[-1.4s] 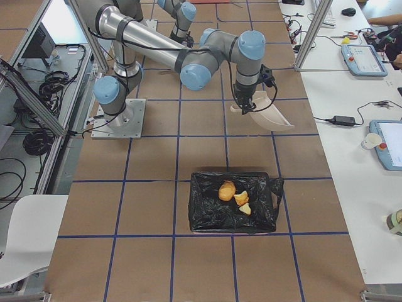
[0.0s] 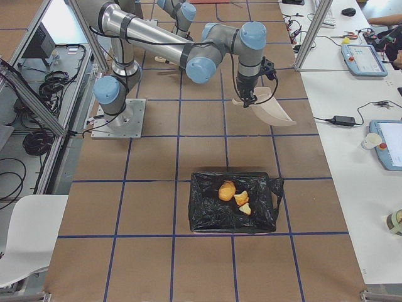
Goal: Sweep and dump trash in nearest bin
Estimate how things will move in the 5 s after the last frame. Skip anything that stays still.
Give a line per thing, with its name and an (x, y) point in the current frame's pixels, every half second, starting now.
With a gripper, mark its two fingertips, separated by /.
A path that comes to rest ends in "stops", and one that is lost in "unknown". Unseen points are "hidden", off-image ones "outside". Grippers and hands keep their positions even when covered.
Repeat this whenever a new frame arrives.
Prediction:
beige dustpan: (269, 108) (270, 106) (268, 98) (264, 83) (257, 72) (250, 63) (246, 62) (244, 64) stops
robot's left gripper: (167, 57)/(167, 62) (168, 54)/(167, 63) (180, 46)/(180, 53) (208, 17)/(210, 24) outside/(218, 1) outside outside outside outside outside outside
robot's right gripper: (243, 101)/(246, 107) (243, 100)/(246, 106) (244, 94)/(247, 99) (241, 75)/(243, 80) (238, 57)/(239, 62) (229, 52)/(230, 56) (225, 55)/(226, 59) (222, 56)/(223, 60) (222, 57)/(223, 61) (227, 51)/(229, 61) (230, 41)/(231, 52)

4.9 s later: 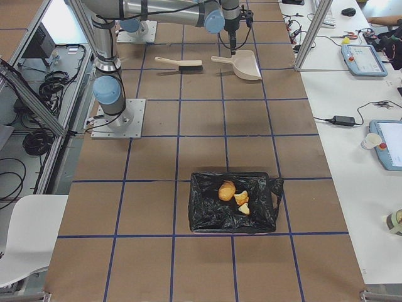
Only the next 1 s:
robot's right gripper: (232, 42)/(233, 54) (219, 37)/(218, 50) (214, 37)/(213, 49)

